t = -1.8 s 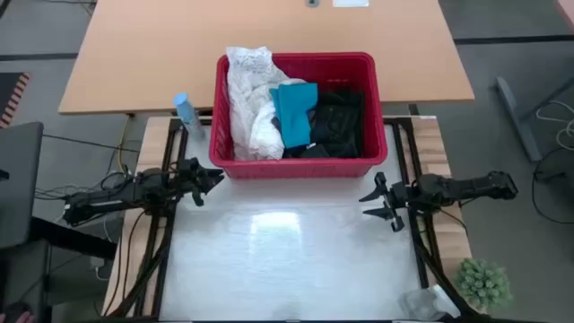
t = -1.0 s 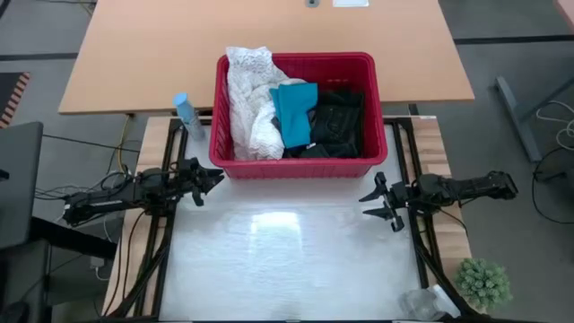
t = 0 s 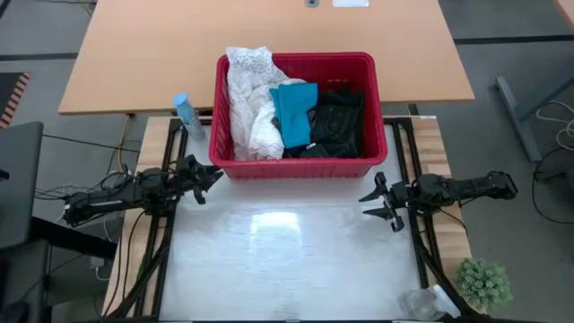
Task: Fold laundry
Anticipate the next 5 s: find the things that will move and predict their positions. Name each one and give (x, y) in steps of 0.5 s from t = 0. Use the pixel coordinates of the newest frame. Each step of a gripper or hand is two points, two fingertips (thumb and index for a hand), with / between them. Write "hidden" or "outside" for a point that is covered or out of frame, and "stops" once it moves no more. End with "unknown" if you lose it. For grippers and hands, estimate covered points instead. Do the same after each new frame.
red laundry basket: (298, 115) (298, 115) (298, 115) (297, 115) (297, 115) (296, 118) (296, 119) (296, 112) (296, 99) (294, 83) (292, 75)
teal shorts: (294, 111) (294, 111) (294, 111) (294, 111) (293, 111) (293, 114) (292, 116) (291, 108) (290, 96) (288, 78) (287, 71)
white lace garment: (254, 105) (254, 105) (254, 105) (253, 105) (253, 104) (252, 107) (251, 109) (251, 102) (250, 89) (251, 69) (251, 61)
black garment: (329, 126) (329, 126) (329, 126) (329, 125) (329, 125) (329, 127) (328, 128) (328, 120) (327, 105) (322, 87) (319, 79)
robot's left gripper: (222, 168)/(224, 173) (222, 166)/(222, 169) (220, 162)/(220, 163) (220, 163)/(220, 164) (217, 158)/(217, 158) (220, 170)/(219, 171) (216, 176)/(218, 177) (217, 181)/(220, 184) (217, 180)/(220, 183) (217, 172)/(219, 174) (219, 152)/(221, 154)
robot's right gripper: (361, 213)/(357, 202) (361, 212)/(357, 201) (361, 212)/(357, 202) (366, 194)/(362, 186) (386, 159)/(383, 149) (355, 154)/(357, 140) (315, 199)/(314, 186) (302, 188)/(302, 176) (291, 151)/(295, 141) (289, 122)/(294, 113) (281, 94)/(286, 83)

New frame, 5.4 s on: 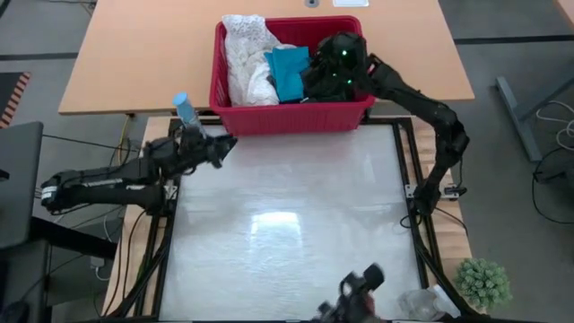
teal shorts: (287, 71) (287, 71) (287, 71) (288, 72) (288, 73) (290, 100) (291, 128) (293, 156) (297, 238) (279, 253) (272, 244)
human hand: outside (346, 293)/(357, 282) (338, 289)/(348, 278) (329, 285)/(339, 275) (321, 282)/(330, 272) outside outside outside outside outside outside
robot's left gripper: (233, 133)/(237, 136) (236, 87)/(245, 89) (229, 78)/(237, 77) (223, 75)/(232, 75) (223, 74)/(232, 75) (223, 73)/(232, 75) (223, 73)/(232, 76) (232, 99)/(238, 104) (230, 153)/(233, 161) (230, 166)/(231, 174) (222, 176)/(221, 186)
robot's right gripper: (308, 58)/(317, 52) (314, 70)/(321, 67) (301, 79)/(308, 75) (293, 95)/(300, 93) (297, 81)/(297, 80) (301, 60)/(302, 60) (291, 66)/(292, 65) (296, 146)/(297, 146) (304, 228)/(304, 228) (281, 249)/(280, 245) (288, 216)/(289, 211)

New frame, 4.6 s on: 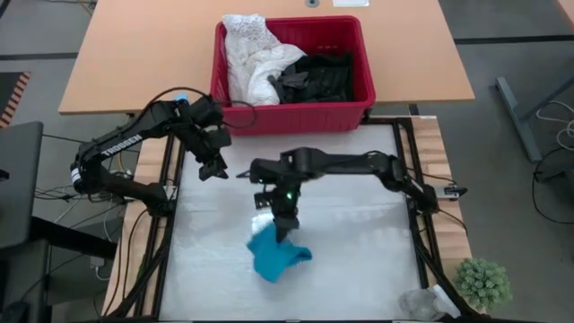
teal shorts: (275, 253) (272, 241) (272, 241) (272, 241) (272, 241) (272, 241) (273, 235) (274, 221) (274, 214) stops
robot's left gripper: (227, 168)/(228, 176) (224, 183)/(222, 194) (243, 223)/(235, 235) (262, 257)/(252, 265) (260, 276)/(251, 284) (267, 271)/(259, 278) (269, 266)/(264, 271) (271, 249)/(271, 249) (271, 243)/(271, 243) stops
robot's right gripper: (277, 239)/(277, 235) (298, 212)/(298, 206) (335, 181)/(338, 169) (350, 192)/(354, 179) (349, 200)/(352, 187) (343, 223)/(345, 208) (347, 228)/(350, 213) (335, 239)/(343, 228) (322, 237)/(330, 231) (311, 235)/(319, 226) (305, 227)/(315, 217)

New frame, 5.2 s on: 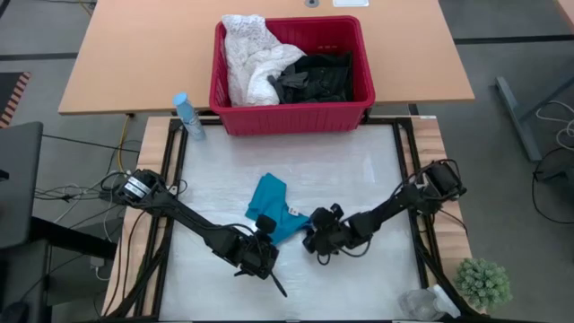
teal shorts: (275, 211) (274, 206) (275, 228) (277, 250) (278, 272) (275, 267) (272, 260) (274, 240) (277, 226) (276, 219) (275, 216)
robot's left gripper: (273, 241)/(273, 241) (275, 232)/(275, 232) (271, 223)/(271, 223) (266, 233)/(266, 233) (258, 258)/(258, 258) (255, 257)/(255, 257) (251, 230)/(251, 230) (253, 205)/(253, 205) (255, 189)/(256, 190) (254, 173)/(258, 181) (257, 209)/(257, 219)
robot's right gripper: (302, 225)/(310, 216) (301, 229)/(302, 228) (297, 242)/(298, 241) (293, 264)/(294, 263) (296, 286)/(296, 285) (293, 294)/(294, 293) (296, 260)/(297, 259) (300, 232)/(301, 231) (302, 206)/(306, 203) (301, 194)/(307, 189) (303, 222)/(306, 213)

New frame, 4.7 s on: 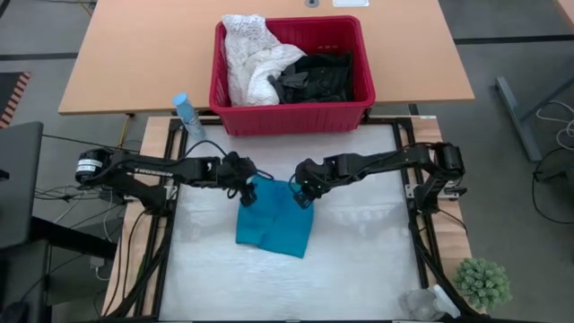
teal shorts: (275, 216) (275, 216) (275, 216) (275, 216) (275, 216) (279, 218) (284, 224) stops
robot's left gripper: (255, 176)/(259, 185) (255, 213)/(255, 224) (253, 214)/(253, 224) (253, 226)/(253, 228) (250, 231)/(250, 231) (242, 230)/(242, 230) (251, 230)/(251, 230) (243, 240)/(243, 241) (254, 199)/(255, 202) (254, 187)/(256, 193) (233, 171)/(236, 177)
robot's right gripper: (303, 193)/(309, 187) (302, 230)/(303, 221) (294, 247)/(295, 239) (294, 250)/(295, 243) (297, 254)/(298, 247) (309, 262)/(311, 255) (314, 266)/(315, 259) (312, 266)/(313, 259) (311, 265)/(312, 258) (303, 265)/(305, 257) (293, 266)/(294, 259)

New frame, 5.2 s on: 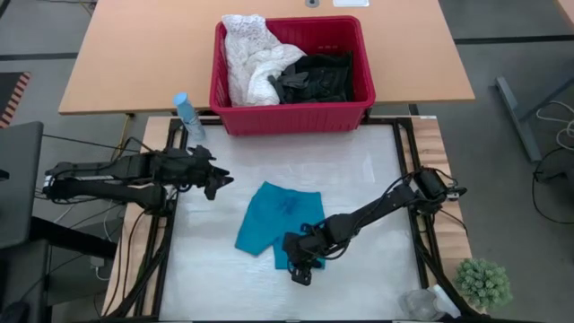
teal shorts: (284, 225) (284, 225) (284, 225) (284, 225) (284, 225) (284, 225) (284, 225) (285, 225) (286, 222) (283, 206) (287, 197)
robot's left gripper: (230, 173)/(234, 178) (230, 175)/(233, 181) (228, 188)/(234, 193) (234, 210)/(242, 214) (237, 235)/(245, 238) (236, 240)/(244, 243) (241, 244)/(249, 246) (242, 244)/(249, 246) (246, 241)/(246, 242) (246, 225)/(246, 225) (257, 207)/(257, 207)
robot's right gripper: (291, 266)/(292, 259) (265, 222)/(267, 216) (268, 178)/(271, 165) (268, 185)/(270, 173) (263, 195)/(264, 182) (263, 185)/(265, 173) (263, 186)/(265, 174) (266, 194)/(267, 184) (268, 186)/(268, 186) (261, 168)/(261, 167) (263, 162)/(263, 161)

